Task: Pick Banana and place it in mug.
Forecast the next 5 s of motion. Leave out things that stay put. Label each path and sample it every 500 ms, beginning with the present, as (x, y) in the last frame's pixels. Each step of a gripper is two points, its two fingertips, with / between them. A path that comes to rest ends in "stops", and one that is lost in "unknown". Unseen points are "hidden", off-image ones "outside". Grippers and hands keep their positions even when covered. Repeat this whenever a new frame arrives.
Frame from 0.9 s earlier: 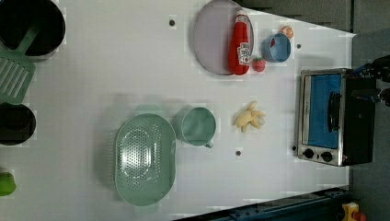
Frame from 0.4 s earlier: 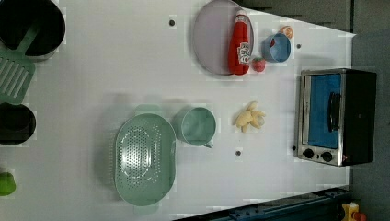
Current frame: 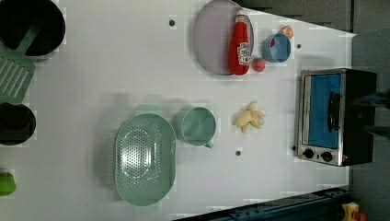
peeled yellow toy banana: (250, 118) (250, 118) (250, 118) (252, 115) (261, 114) (296, 116) (306, 114) (278, 123) (220, 138) (208, 134) (197, 128)
black robot gripper: (355, 101)/(364, 129) (272, 112)/(289, 131) (251, 116)/(267, 130) (242, 116)/(254, 125) (252, 116)/(260, 121) (284, 118)/(292, 124) (291, 117)/(299, 124) (263, 126)/(272, 133) (209, 141)/(217, 147) (201, 133)/(211, 141) (204, 123)/(221, 142)

